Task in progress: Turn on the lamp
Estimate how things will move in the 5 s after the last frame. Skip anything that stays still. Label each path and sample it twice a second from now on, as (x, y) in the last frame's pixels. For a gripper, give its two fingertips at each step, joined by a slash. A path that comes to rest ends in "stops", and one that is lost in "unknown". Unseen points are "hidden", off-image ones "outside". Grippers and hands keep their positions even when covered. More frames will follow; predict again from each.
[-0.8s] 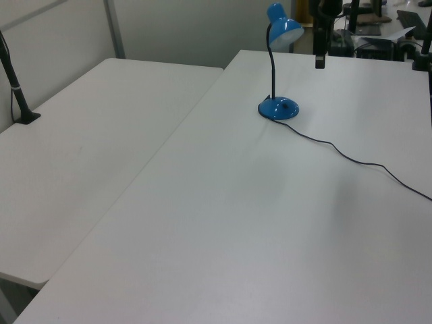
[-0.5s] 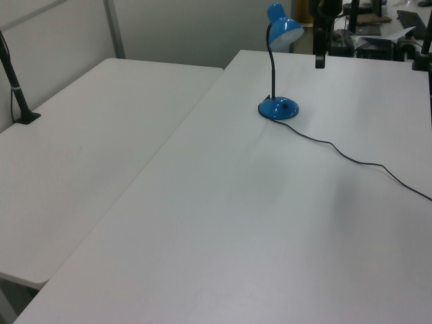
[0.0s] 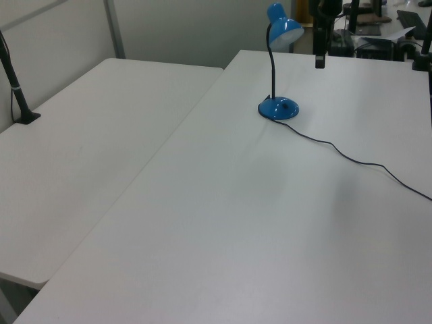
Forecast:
gripper: (326, 51)/(320, 67) (325, 55)/(320, 68) (322, 64)/(322, 64) (321, 65)/(321, 65) (310, 68)/(310, 68) (300, 88)/(300, 88) (293, 101)/(293, 101) (288, 102)/(288, 103) (286, 102)/(286, 102) stops

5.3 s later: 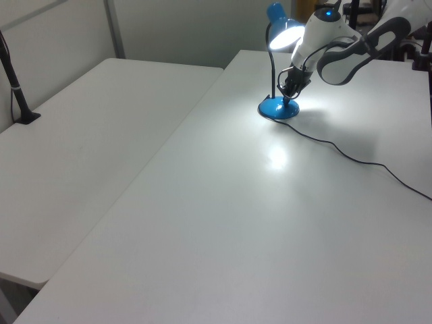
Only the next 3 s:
gripper: (285, 100)/(285, 100) (280, 103)/(279, 103) (278, 112)/(278, 112) (294, 102)/(294, 102) (313, 81)/(313, 81) (322, 71)/(322, 72) (324, 61)/(320, 75)

